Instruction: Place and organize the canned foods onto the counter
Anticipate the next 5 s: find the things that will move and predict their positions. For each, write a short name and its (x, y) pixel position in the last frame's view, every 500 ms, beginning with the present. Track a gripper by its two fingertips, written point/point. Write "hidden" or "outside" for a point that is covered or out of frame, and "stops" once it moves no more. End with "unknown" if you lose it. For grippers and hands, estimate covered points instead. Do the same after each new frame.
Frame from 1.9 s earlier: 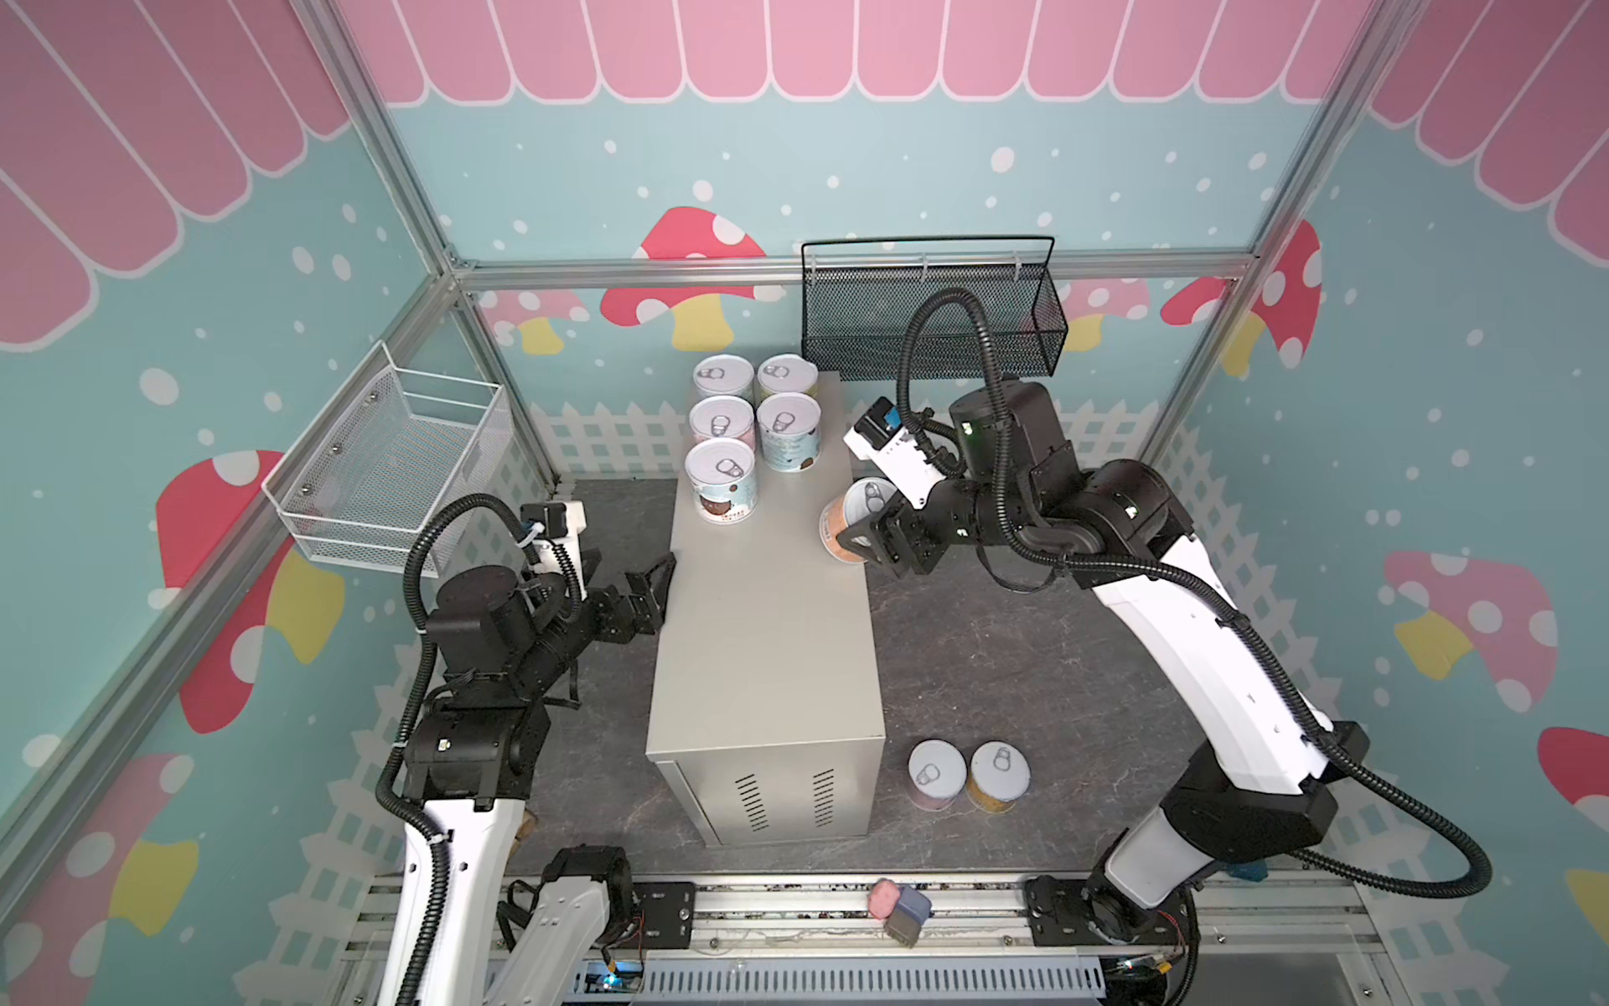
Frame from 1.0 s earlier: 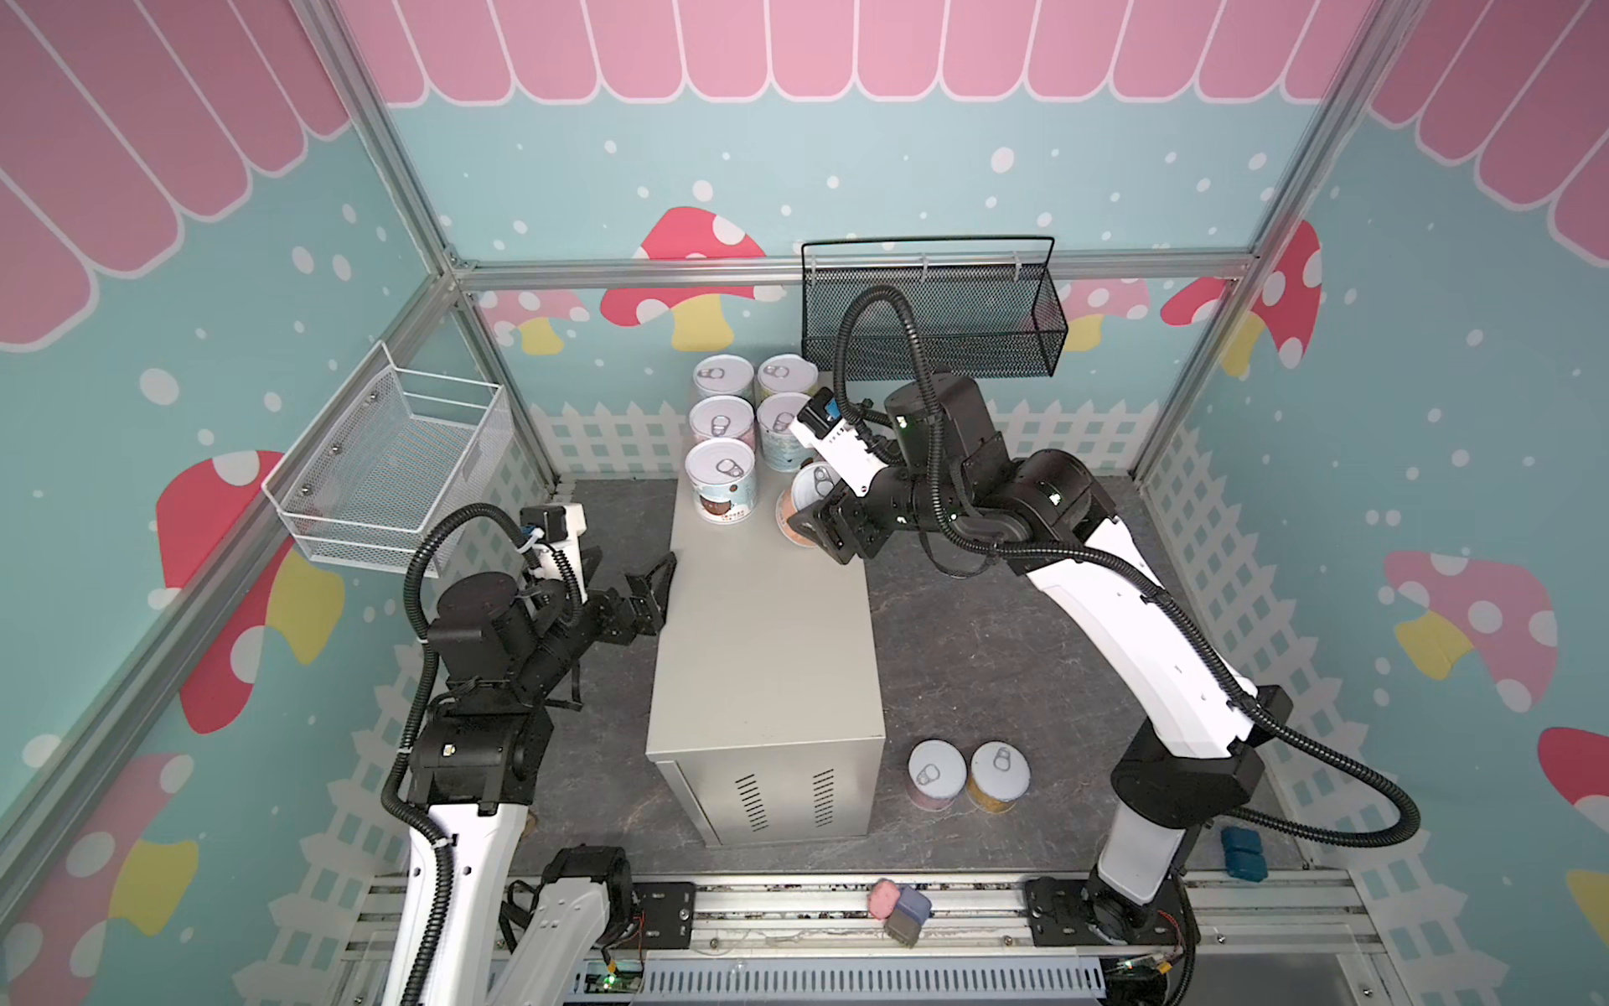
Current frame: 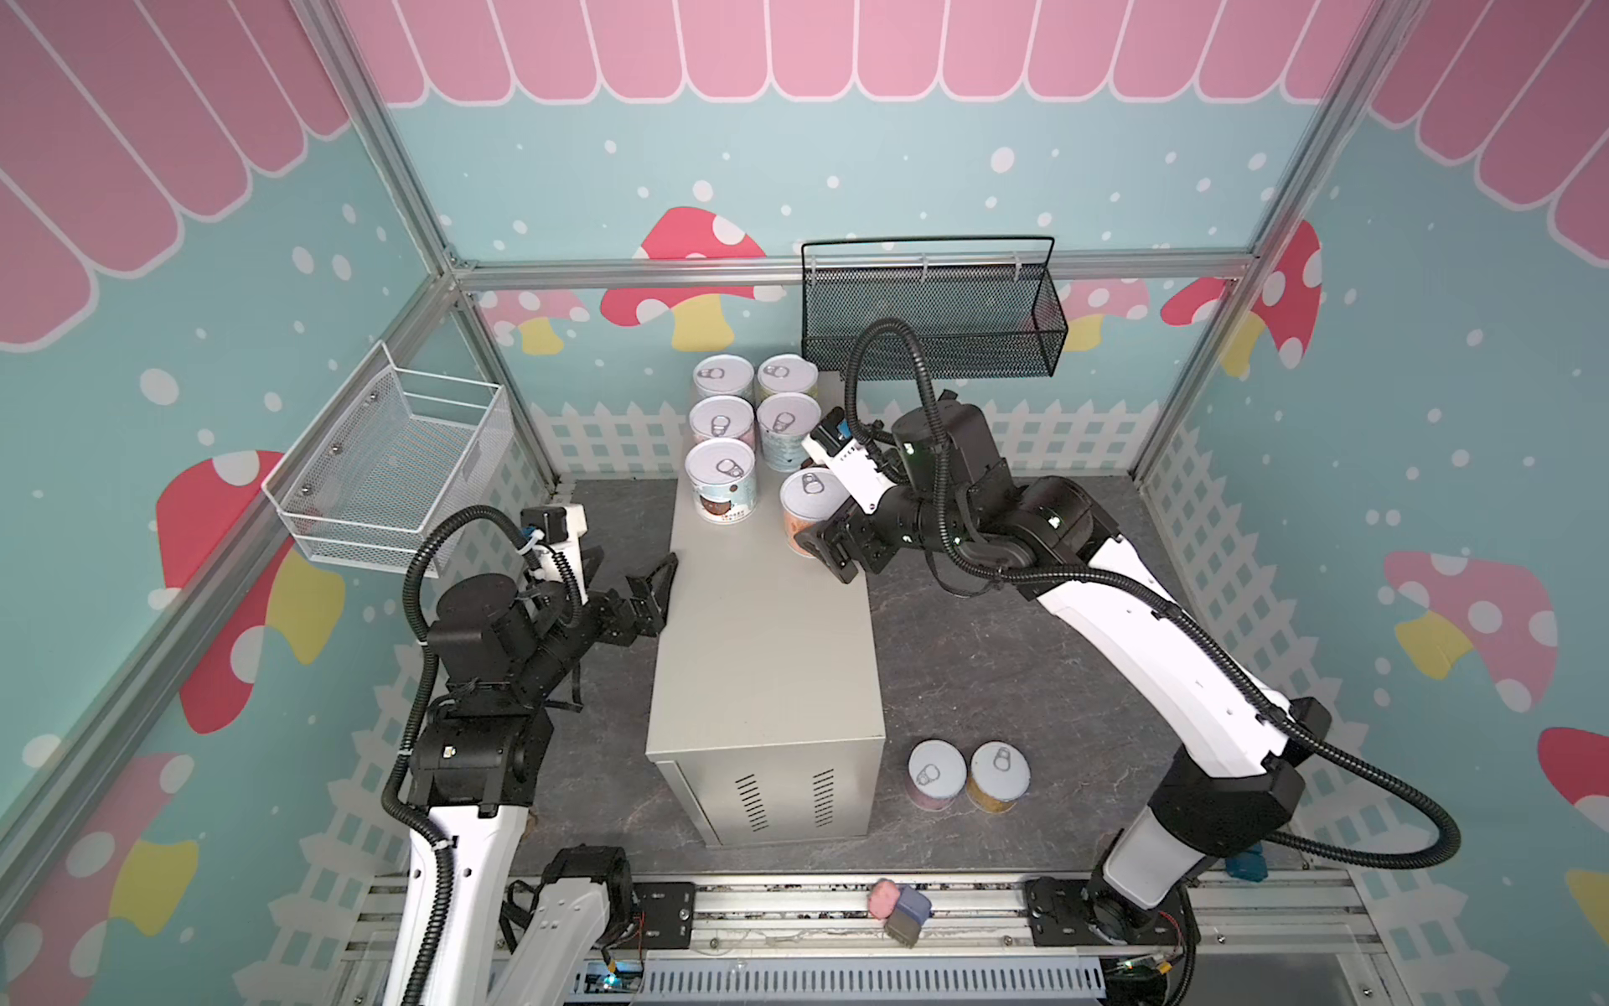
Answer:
orange-labelled can: (814, 511) (812, 508) (807, 502) (804, 495) (794, 485) stops
robot's right gripper: (799, 537)/(848, 484) (798, 545)/(844, 499) (789, 531)/(830, 493) (787, 520)/(828, 485) (775, 510)/(817, 478) (774, 505)/(816, 474) (777, 499)/(818, 469) (775, 498)/(816, 468) (772, 504)/(821, 468) (825, 544)/(886, 503) (921, 641)/(987, 614)

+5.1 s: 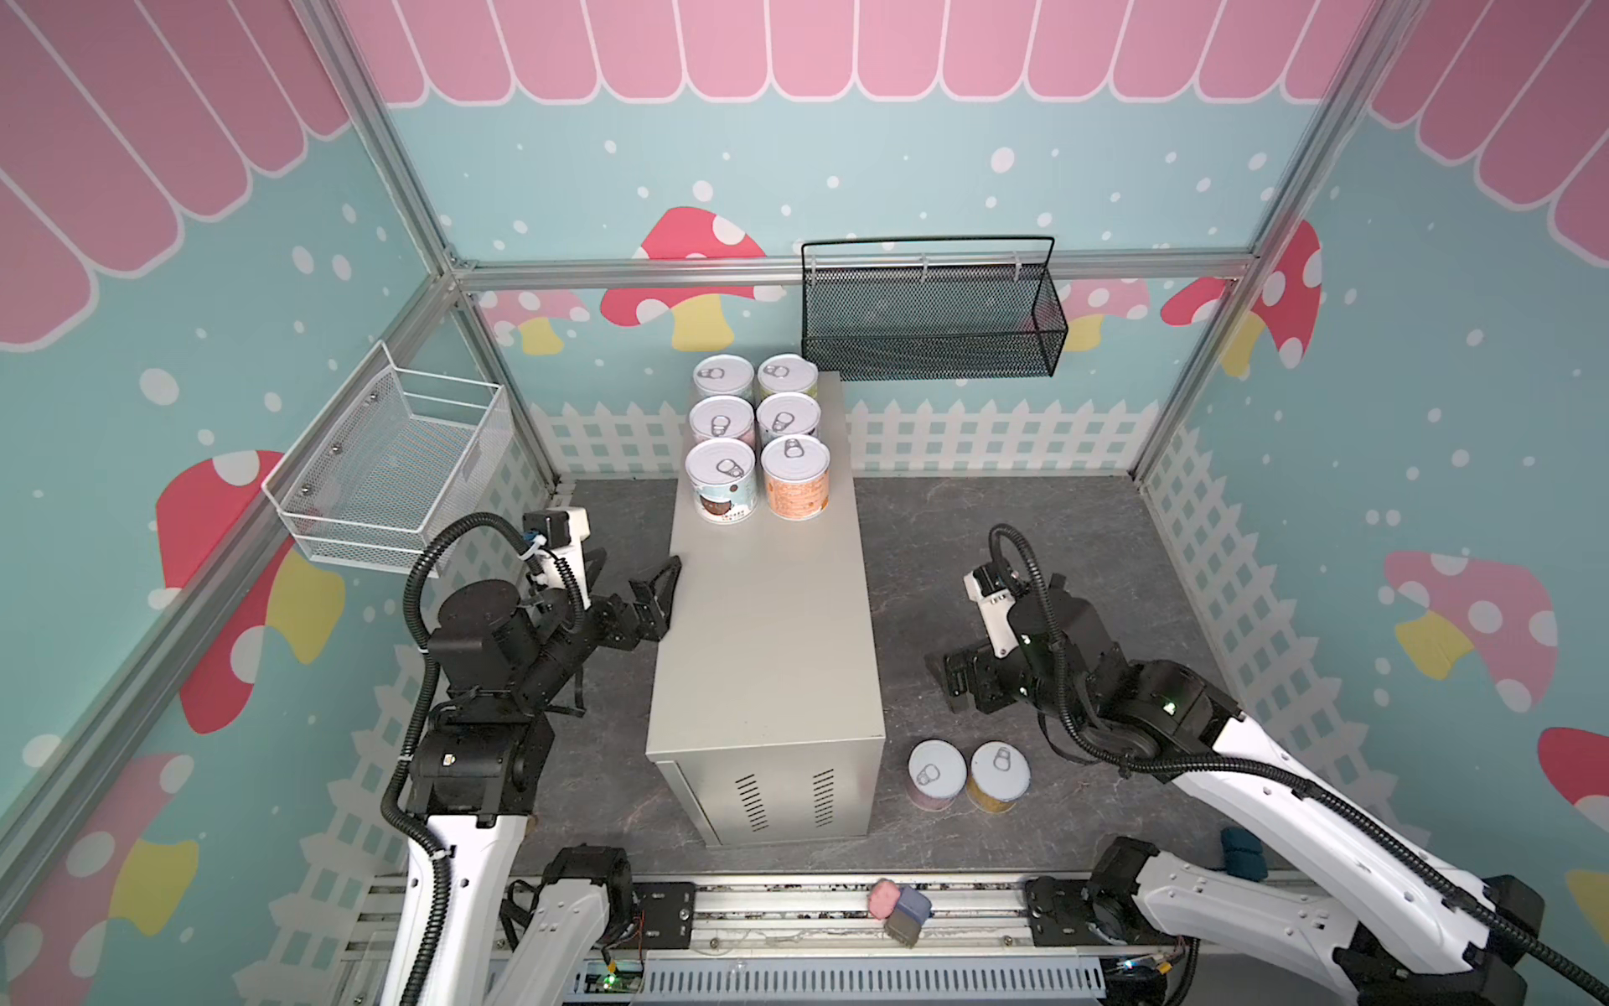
pink-labelled can: (935, 777) (935, 777) (935, 777) (935, 777) (937, 773) (940, 770) (935, 724) (904, 598) (842, 559) (786, 579) (759, 588)
robot's left gripper: (607, 552)/(677, 562) (604, 555)/(675, 565) (604, 555)/(675, 565) (604, 541)/(676, 553) (715, 576)/(761, 624) (847, 640)/(896, 717) (831, 612)/(889, 698) (715, 594)/(780, 678) (673, 590)/(742, 672) (652, 569)/(732, 642) (643, 568)/(728, 631)
robot's right gripper: (927, 659)/(993, 634) (919, 759)/(976, 737) (901, 768)/(953, 745) (893, 771)/(942, 747) (904, 788)/(957, 762) (916, 786)/(961, 766) (912, 738)/(959, 716) (904, 601)/(955, 557) (825, 593)/(861, 535) (757, 610)/(785, 549) (739, 611)/(773, 540)

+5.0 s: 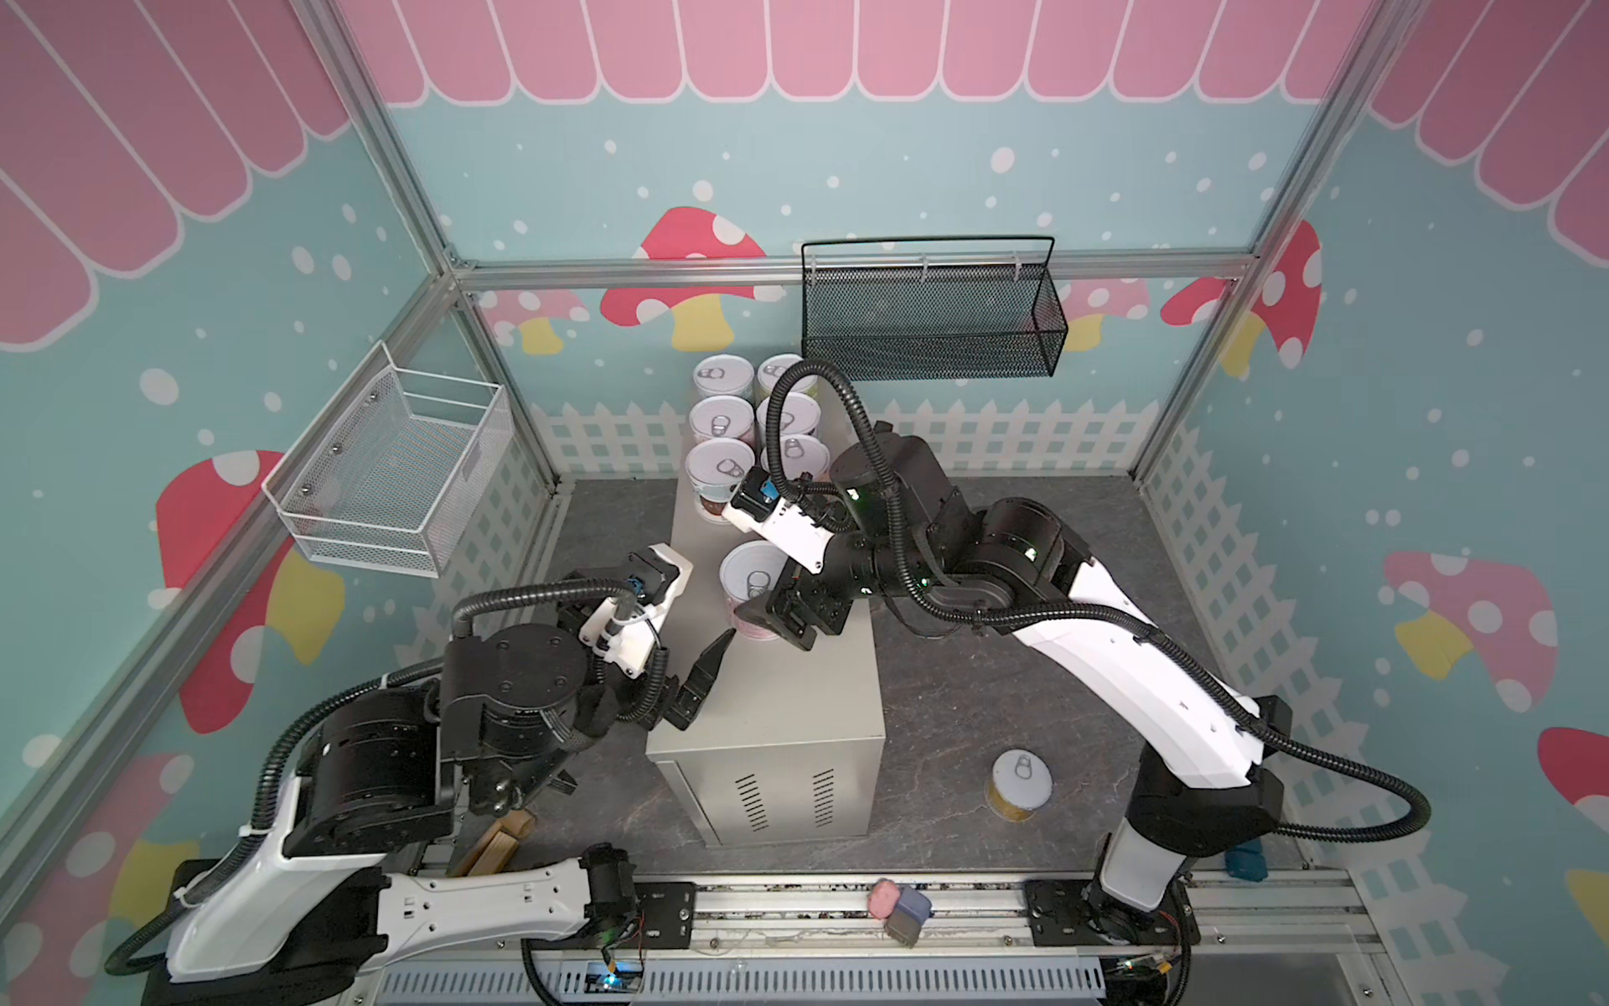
pink-labelled can: (757, 589) (762, 588) (762, 586) (727, 558) (721, 547) (721, 536) (721, 538) (720, 534) stops
robot's left gripper: (647, 569)/(732, 632) (695, 568)/(776, 624) (718, 560)/(795, 604) (687, 545)/(760, 575) (696, 534)/(760, 562) (707, 527)/(765, 552) (691, 536)/(755, 565) (697, 536)/(751, 561) stops
robot's right gripper: (741, 611)/(776, 539) (871, 600)/(924, 526) (876, 626)/(927, 556) (860, 628)/(909, 558) stops

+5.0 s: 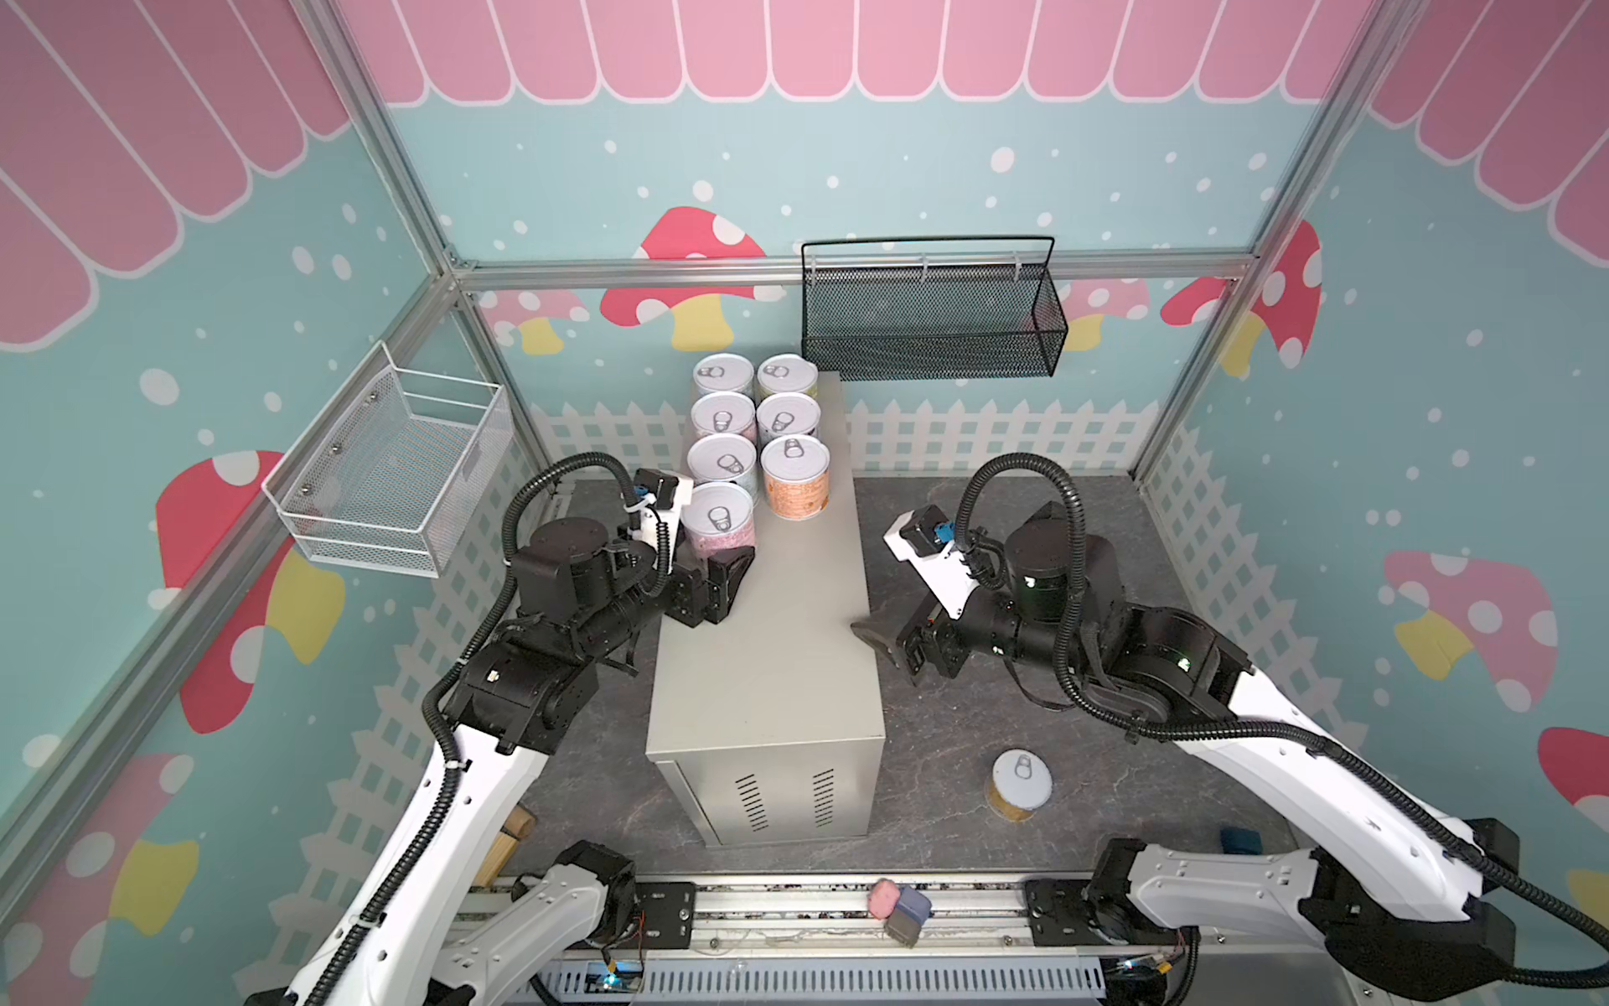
yellow-labelled can: (1016, 785) (1016, 785) (1016, 785) (1016, 785) (1009, 783) (1001, 780) (998, 773) (988, 744) (972, 696) (939, 603) (880, 566)
robot's left gripper: (692, 526)/(751, 552) (664, 564)/(734, 593) (644, 603)/(715, 636) (649, 596)/(720, 629) (635, 577)/(711, 600) (605, 551)/(687, 560) (599, 533)/(679, 535) (606, 524)/(683, 527) (599, 522)/(677, 523) (564, 544)/(648, 541) (572, 559)/(655, 563)
robot's right gripper: (855, 626)/(904, 561) (907, 600)/(976, 562) (974, 717)/(1046, 708) (991, 772)/(1063, 777) (981, 775)/(1050, 779) (978, 774)/(1031, 776) (975, 767)/(1027, 768) (972, 761)/(1024, 760) (964, 738)/(1016, 734) (922, 608)/(971, 584) (864, 576)/(906, 531)

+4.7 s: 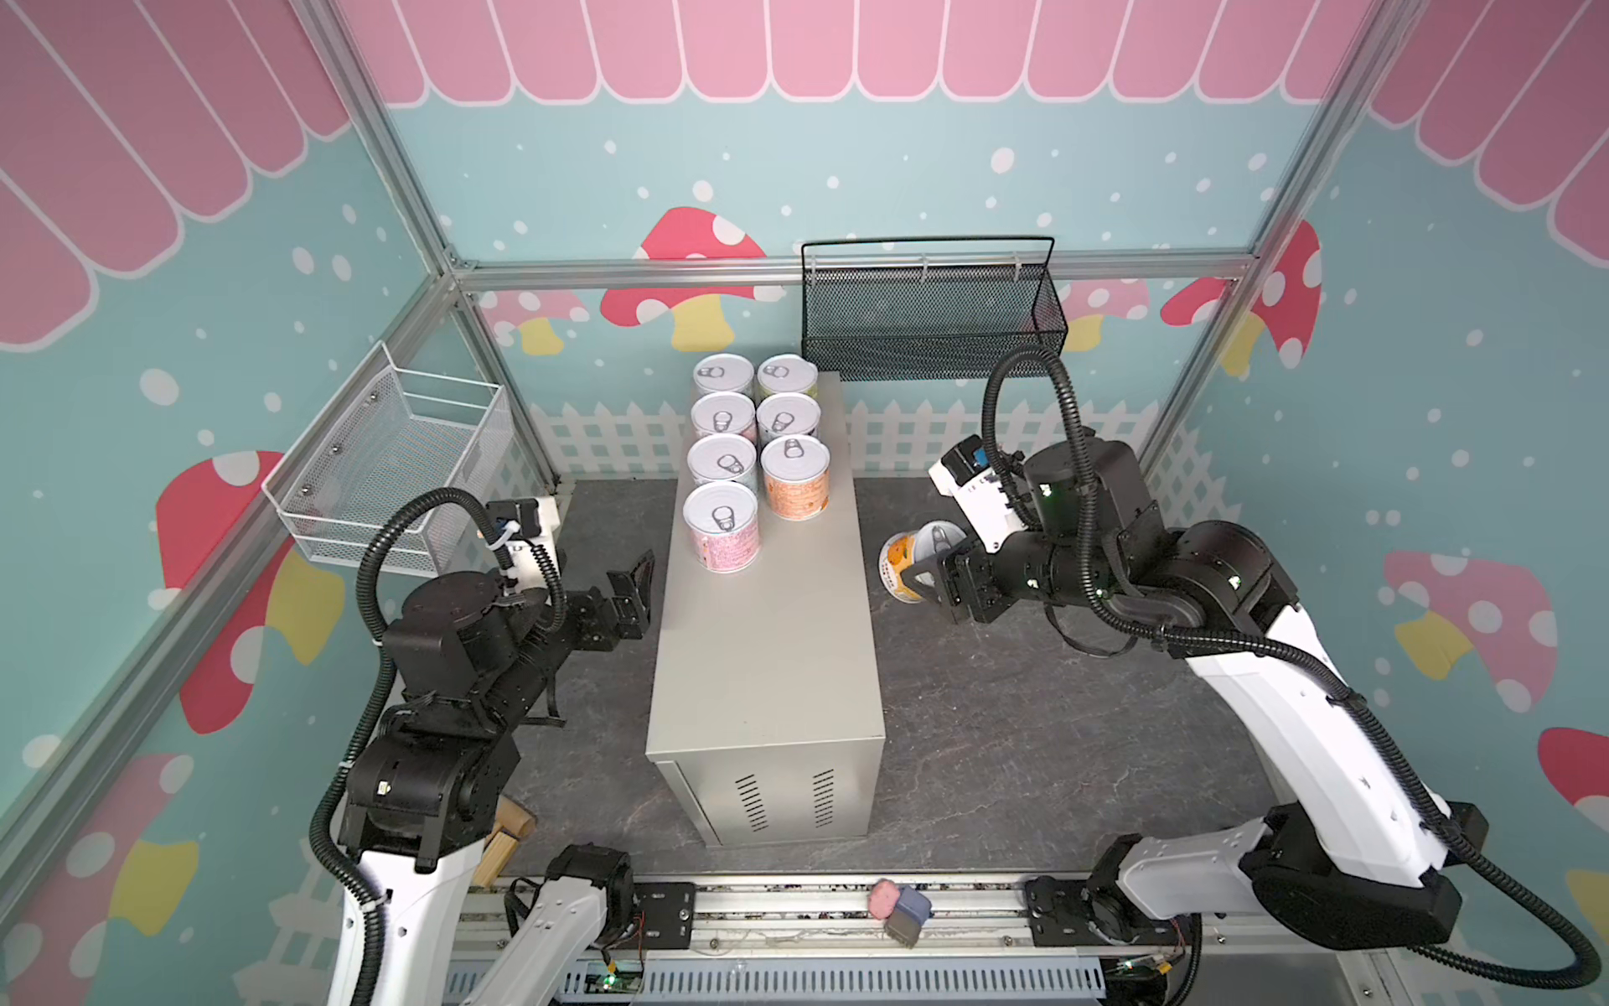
yellow-labelled can: (923, 561) (851, 569) (821, 559) (823, 562) (825, 549) stops
robot's left gripper: (566, 553)/(650, 554) (569, 561)/(653, 564) (570, 566)/(653, 570) (570, 568)/(653, 572) (571, 569)/(654, 573) (576, 572)/(659, 576) (586, 572)/(667, 583) stops
robot's right gripper: (906, 575)/(953, 542) (830, 592)/(870, 544) (802, 577)/(846, 528) (796, 572)/(841, 524) (774, 553)/(830, 500) (915, 446)/(992, 413) (873, 468)/(938, 438) (850, 466)/(910, 435) (839, 470)/(897, 439) (833, 465)/(890, 434) (831, 460)/(887, 428)

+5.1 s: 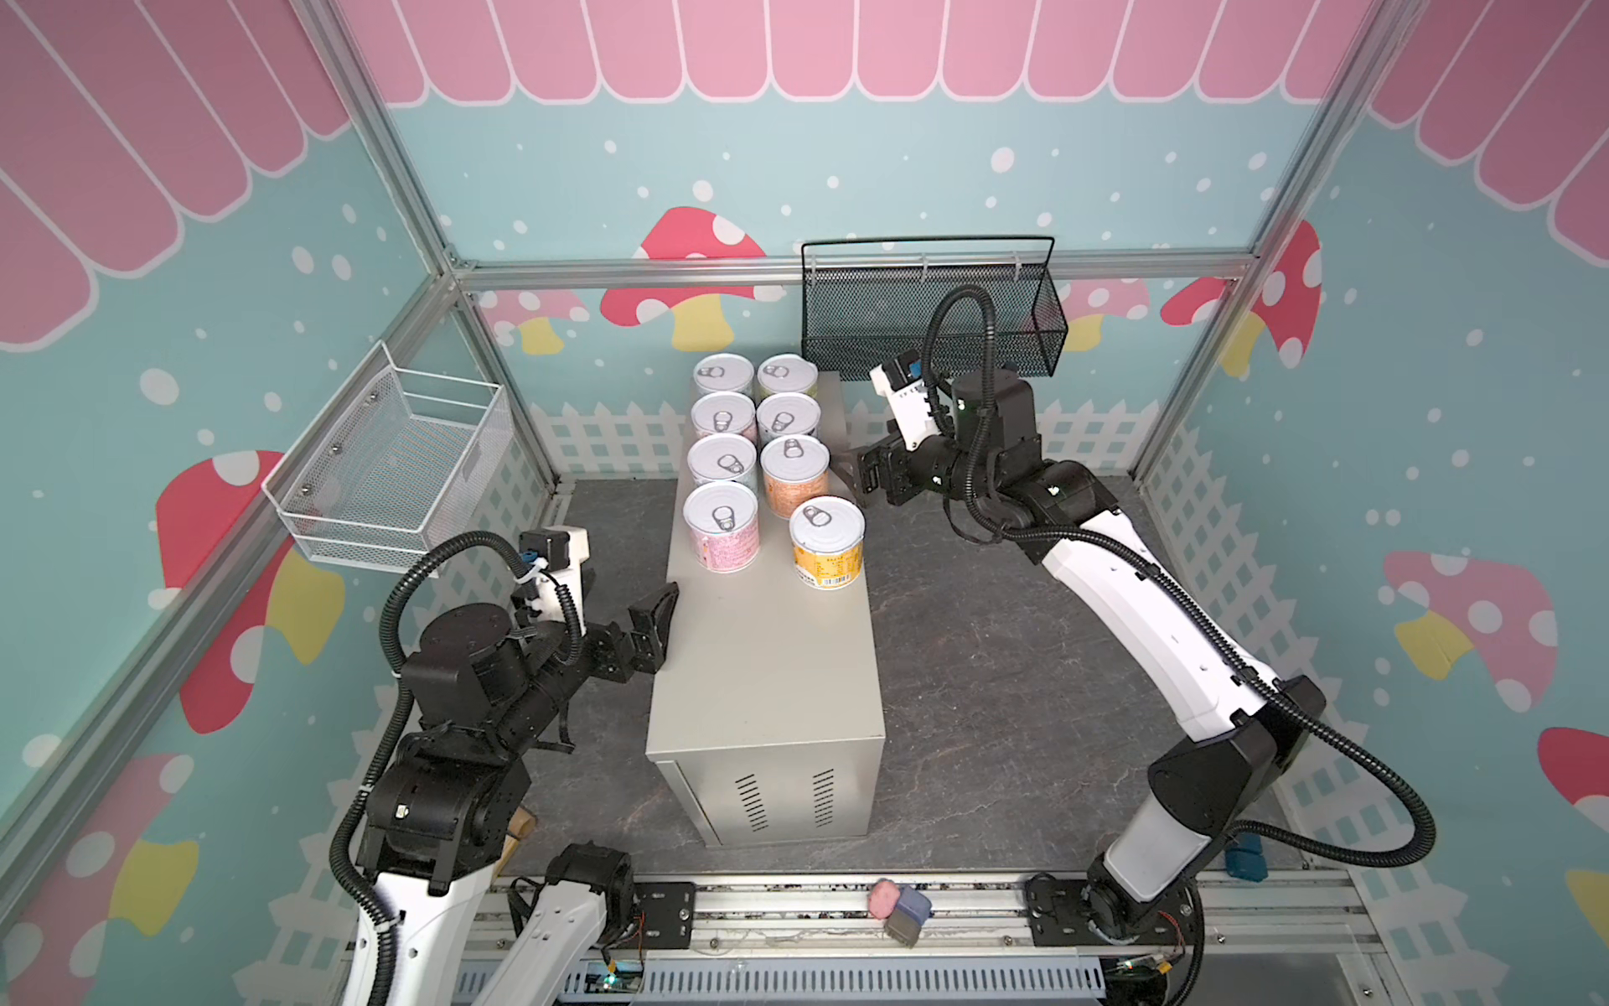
robot's right gripper: (830, 460)/(886, 428) (829, 456)/(885, 425) (834, 455)/(892, 425) (832, 457)/(889, 425) (829, 459)/(884, 425) (837, 457)/(894, 423) (873, 493)/(935, 458) (860, 525)/(923, 487) (872, 575)/(921, 516) (814, 584)/(856, 528) (802, 566)/(839, 519)

